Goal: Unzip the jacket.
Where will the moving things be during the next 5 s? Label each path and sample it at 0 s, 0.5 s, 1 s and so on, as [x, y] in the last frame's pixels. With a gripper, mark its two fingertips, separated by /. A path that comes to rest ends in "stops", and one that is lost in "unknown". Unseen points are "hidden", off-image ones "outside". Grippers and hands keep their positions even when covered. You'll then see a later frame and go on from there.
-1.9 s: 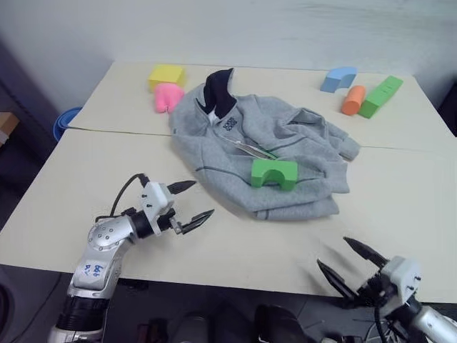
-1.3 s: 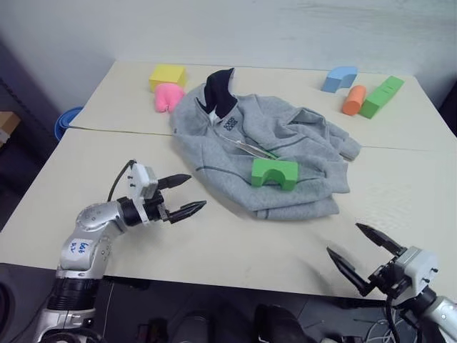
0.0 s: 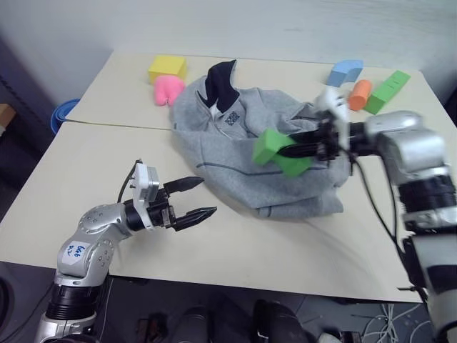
green arch block: [282, 153] [331, 153] [313, 165] [301, 177] [289, 188] [366, 138] [423, 164] [422, 177] [428, 182] stops
grey hooded jacket: [262, 145] [276, 144] [286, 144] [286, 144] [287, 144] [289, 144] [280, 143] [278, 143] [285, 144] [288, 146] [277, 162]
left gripper: [204, 179]/[217, 208] [212, 178]/[224, 210] [215, 179]/[225, 212] [215, 180]/[225, 213] [214, 181]/[224, 214] [212, 184]/[222, 217] [209, 176]/[221, 208] [196, 174]/[210, 203] [196, 169]/[210, 197] [189, 157]/[204, 185] [191, 156]/[202, 187]
right gripper: [284, 137]/[276, 152] [338, 140]/[326, 152] [318, 151]/[308, 165] [300, 162]/[295, 179] [283, 174]/[282, 192] [373, 120]/[360, 137] [435, 150]/[422, 160] [424, 126]/[397, 146] [318, 149]/[308, 158] [265, 185]/[259, 192] [272, 214]/[267, 233]

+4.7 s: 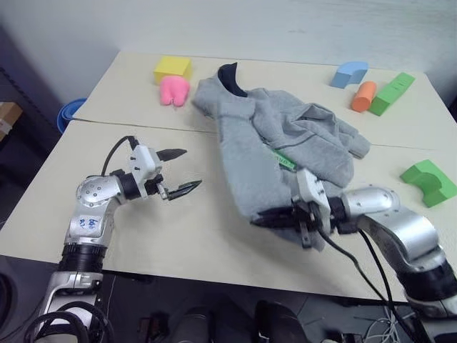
green arch block: [430, 183] [430, 183] [430, 183] [430, 183] [428, 182] [423, 179] [426, 182] [426, 182] [426, 182] [415, 176] [408, 172]
grey hooded jacket: [278, 150] [276, 170] [274, 186] [275, 187] [274, 191] [267, 211] [263, 231] [266, 232] [266, 232] [262, 227] [254, 226]
white and green zipper tag: [277, 156] [277, 160] [277, 162] [278, 163] [280, 170] [287, 208] [288, 244] [288, 244] [288, 244] [285, 241] [283, 239]
left gripper: [187, 151]/[202, 181] [194, 159]/[202, 191] [202, 165]/[205, 197] [216, 164]/[217, 185] [217, 179]/[217, 190] [176, 250]/[174, 259] [168, 269]/[166, 284] [165, 214]/[164, 241] [189, 197]/[186, 227] [172, 206]/[173, 219] [145, 218]/[148, 223]
right gripper: [256, 214]/[250, 222] [283, 214]/[278, 240] [305, 214]/[302, 250] [313, 211]/[311, 232] [328, 212]/[327, 220] [364, 238]/[360, 245] [366, 285]/[363, 299] [358, 228]/[352, 258] [338, 195]/[328, 218] [341, 164]/[332, 174] [325, 141]/[320, 146]

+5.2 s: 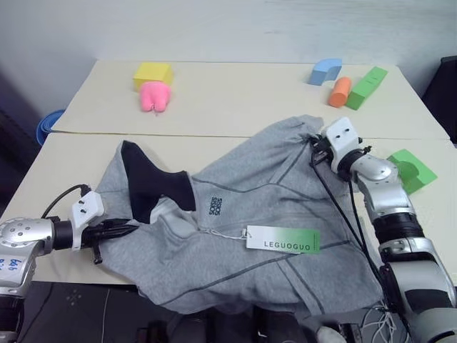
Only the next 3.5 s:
green arch block: [408, 171] [417, 174] [422, 179] [426, 182] [426, 182] [426, 182] [426, 182] [406, 173]
white and green zipper tag: [283, 239] [285, 244] [286, 244] [288, 236] [289, 219] [300, 203] [408, 166] hidden
left gripper: [136, 222]/[139, 227] [101, 189]/[119, 207] [170, 207]/[176, 236] [216, 215]/[216, 250] [224, 211]/[226, 244] [226, 210]/[229, 243] [224, 211]/[228, 243] [215, 214]/[218, 246]
right gripper: [312, 136]/[309, 141] [328, 118]/[303, 149] [291, 179]/[276, 213] [271, 211]/[261, 246] [274, 207]/[268, 228] [286, 194]/[284, 199] [397, 154]/[395, 163] outside

